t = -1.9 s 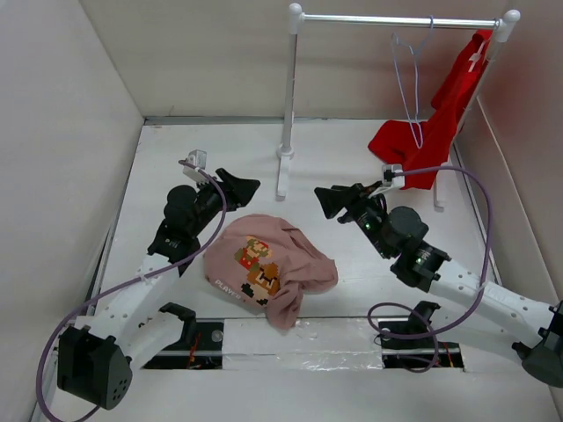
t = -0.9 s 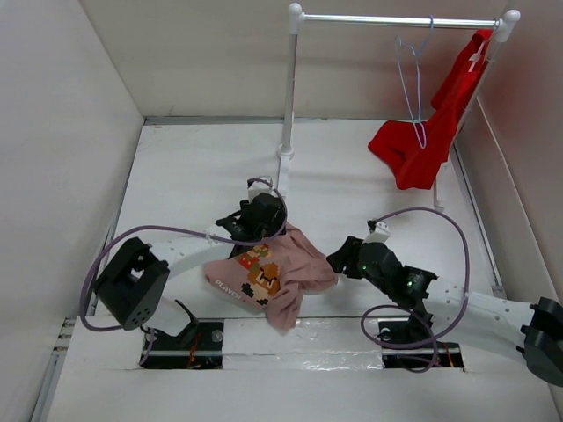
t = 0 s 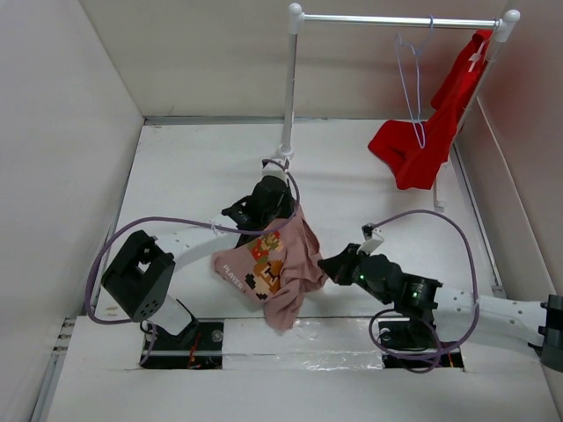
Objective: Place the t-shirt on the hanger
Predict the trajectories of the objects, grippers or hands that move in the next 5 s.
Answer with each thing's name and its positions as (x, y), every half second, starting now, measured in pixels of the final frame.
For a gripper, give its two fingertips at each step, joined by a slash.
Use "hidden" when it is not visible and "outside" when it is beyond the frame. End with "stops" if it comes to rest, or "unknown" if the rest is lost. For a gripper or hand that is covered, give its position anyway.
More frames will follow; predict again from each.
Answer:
pink printed t-shirt: (274, 264) (283, 259) (290, 261) (294, 261) (294, 258) (295, 256) (295, 255) (297, 256) (301, 259) (304, 261) (304, 263)
robot's left gripper: (293, 201)/(293, 201) (309, 193)/(309, 193) (310, 206)/(310, 206) (311, 210)/(311, 210) (308, 210)/(308, 210) (306, 214)/(317, 221) (314, 207)/(325, 212) (317, 206)/(317, 206) (320, 216)/(320, 216) (324, 218)/(324, 218) (323, 229)/(323, 229)
robot's right gripper: (320, 260)/(320, 260) (302, 280)/(322, 276) (322, 231)/(334, 231) (315, 223)/(322, 222) (332, 196)/(332, 196) (331, 200)/(331, 200) (331, 199)/(331, 199) (338, 198)/(338, 198) (340, 206)/(350, 206) (369, 171)/(369, 171) (423, 74)/(441, 82)

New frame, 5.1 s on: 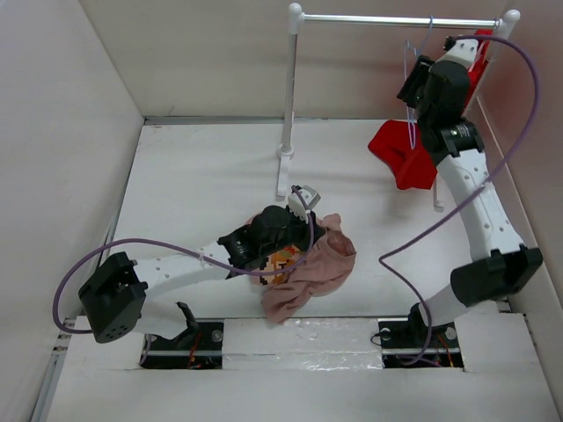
pink printed t-shirt: (304, 264) (304, 264) (304, 264) (302, 260) (297, 250) (294, 249) (292, 245) (285, 232) (284, 203) stops
blue wire hanger: (413, 84) (421, 77) (422, 87) (390, 158) (361, 218) (359, 232) (337, 224) (303, 212) (299, 188) stops
robot's left gripper: (323, 229)/(323, 229) (323, 229)/(323, 229) (324, 231)/(324, 231) (315, 210)/(315, 210) (301, 187)/(301, 187) (302, 183)/(302, 183) (307, 187)/(307, 187) (301, 188)/(301, 188) (293, 196)/(293, 196) (272, 172)/(289, 175) (285, 154)/(302, 150)
robot's right gripper: (412, 77)/(430, 83) (415, 86)/(415, 86) (431, 75)/(431, 75) (377, 170)/(377, 170) (366, 235)/(366, 235) (360, 241)/(361, 241) (339, 234)/(339, 234) (292, 229)/(292, 229) (292, 201)/(292, 201) (296, 206)/(296, 206) (295, 210)/(295, 210)

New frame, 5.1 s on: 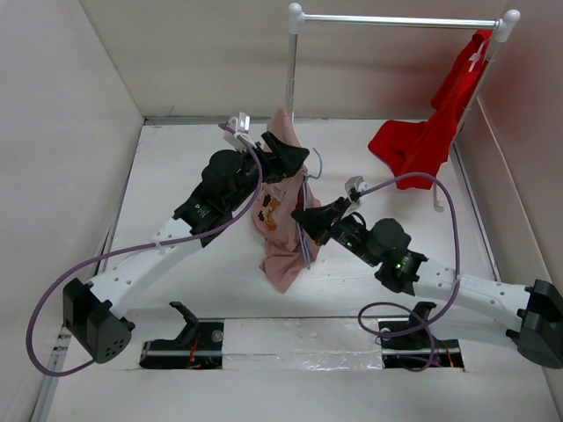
pink printed t-shirt: (285, 205) (286, 206) (288, 203) (287, 203) (286, 203) (285, 199) (286, 199) (285, 204) (285, 208) (283, 222) (285, 229)
blue wire hanger: (301, 187) (297, 189) (292, 188) (284, 187) (282, 186) (276, 178) (279, 175) (278, 170) (272, 176) (260, 201) (263, 209)
robot's left gripper: (289, 154)/(305, 150) (302, 154)/(303, 154) (300, 160)/(300, 160) (286, 158)/(286, 157) (287, 160)/(287, 160) (274, 142)/(275, 142) (280, 135)/(280, 135) (274, 133)/(274, 133) (266, 142)/(267, 142) (261, 185)/(261, 185) (265, 187)/(266, 187)
robot's right gripper: (293, 210)/(293, 210) (285, 212)/(285, 212) (286, 218)/(290, 214) (309, 219)/(312, 218) (300, 224)/(304, 223) (296, 242)/(296, 242) (289, 271)/(289, 271) (300, 276)/(300, 276) (298, 274)/(298, 274) (275, 281)/(278, 279) (279, 253)/(279, 253)

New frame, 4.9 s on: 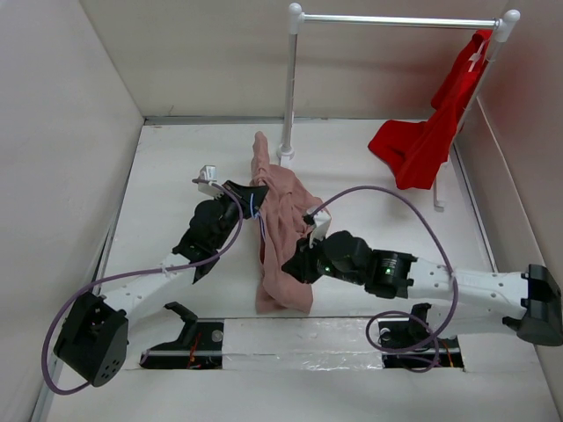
pink printed t-shirt: (285, 229) (285, 229) (285, 229) (285, 230) (284, 231) (286, 234) (288, 237) (290, 240) stops
blue wire hanger: (262, 208) (265, 209) (266, 209) (266, 211) (266, 212) (271, 216) (278, 220) (283, 223) (287, 227) (289, 230) (292, 233)
robot's left gripper: (264, 186)/(264, 186) (267, 189)/(267, 189) (267, 189)/(267, 189) (267, 189)/(267, 189) (269, 193)/(269, 193) (272, 196)/(272, 196) (262, 187)/(271, 182) (258, 169)/(270, 165) (266, 167)/(271, 166) (271, 159)/(272, 159) (271, 152)/(271, 152)
robot's right gripper: (282, 265)/(285, 263) (267, 230)/(269, 229) (263, 227)/(266, 226) (261, 231)/(263, 230) (261, 234)/(265, 232) (257, 237)/(263, 233) (267, 242)/(267, 242) (277, 253)/(277, 253) (278, 257)/(279, 256) (281, 259)/(282, 259) (284, 265)/(284, 265)

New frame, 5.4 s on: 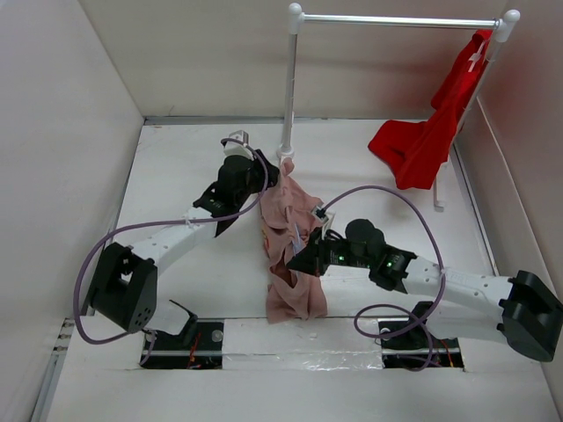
pink printed t-shirt: (293, 244) (293, 244) (293, 244) (293, 241) (294, 229) (300, 218) (319, 207) (328, 198) stops
blue wire hanger: (294, 236) (295, 235) (296, 234) (295, 235) (304, 217) (316, 196) (341, 171) (355, 157) (357, 153) (357, 154) (355, 157)
robot's left gripper: (267, 171)/(275, 169) (274, 184)/(280, 183) (282, 189)/(282, 189) (279, 159)/(279, 159) (277, 139)/(277, 139) (257, 101)/(268, 99) (272, 144)/(272, 144) (333, 173)/(346, 179) (345, 173)/(353, 177) (355, 172)/(355, 172) (356, 172)/(356, 172)
robot's right gripper: (286, 264)/(286, 264) (287, 262)/(288, 261) (289, 260)/(289, 259) (286, 270)/(286, 270) (289, 270)/(289, 270) (317, 220)/(317, 219) (330, 177)/(330, 177) (340, 158)/(340, 158) (346, 157)/(346, 157) (342, 160)/(342, 160) (340, 158)/(342, 158)

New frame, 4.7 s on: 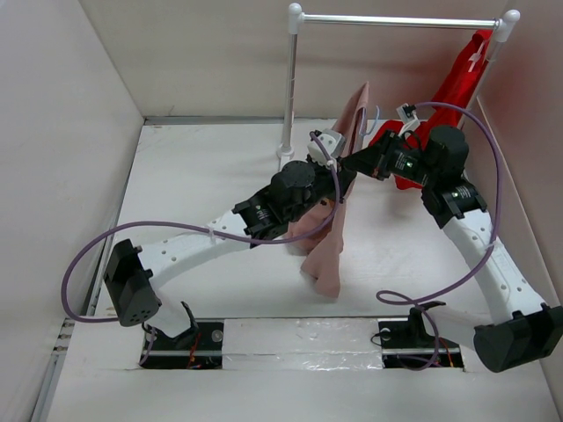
pink printed t-shirt: (331, 194) (331, 196) (331, 192) (336, 173) (354, 153) (372, 135) (391, 130) (393, 131) (401, 135) (403, 134) (399, 139)
blue wire hanger: (355, 155) (355, 157) (357, 149) (364, 120) (385, 97) (406, 71) (430, 72) (437, 75) (440, 78) stops
red t-shirt: (433, 121) (433, 121) (433, 121) (433, 121) (433, 121) (433, 121) (437, 121) (444, 121) (455, 121) (454, 118) (450, 114)
robot's left gripper: (355, 172)/(355, 172) (356, 172)/(356, 172) (353, 173)/(359, 176) (329, 156)/(345, 163) (307, 193)/(321, 199) (308, 211)/(321, 217) (314, 217)/(326, 223) (319, 221)/(330, 227) (316, 221)/(327, 227) (280, 201)/(297, 205) (222, 213)/(233, 213)
robot's right gripper: (341, 159)/(341, 159) (339, 156)/(342, 156) (342, 155)/(342, 155) (353, 115)/(353, 115) (375, 92)/(375, 92) (399, 63)/(399, 63) (421, 61)/(421, 61) (430, 65)/(430, 65) (439, 60)/(444, 73) (445, 86)/(457, 102) (404, 188)/(421, 176)

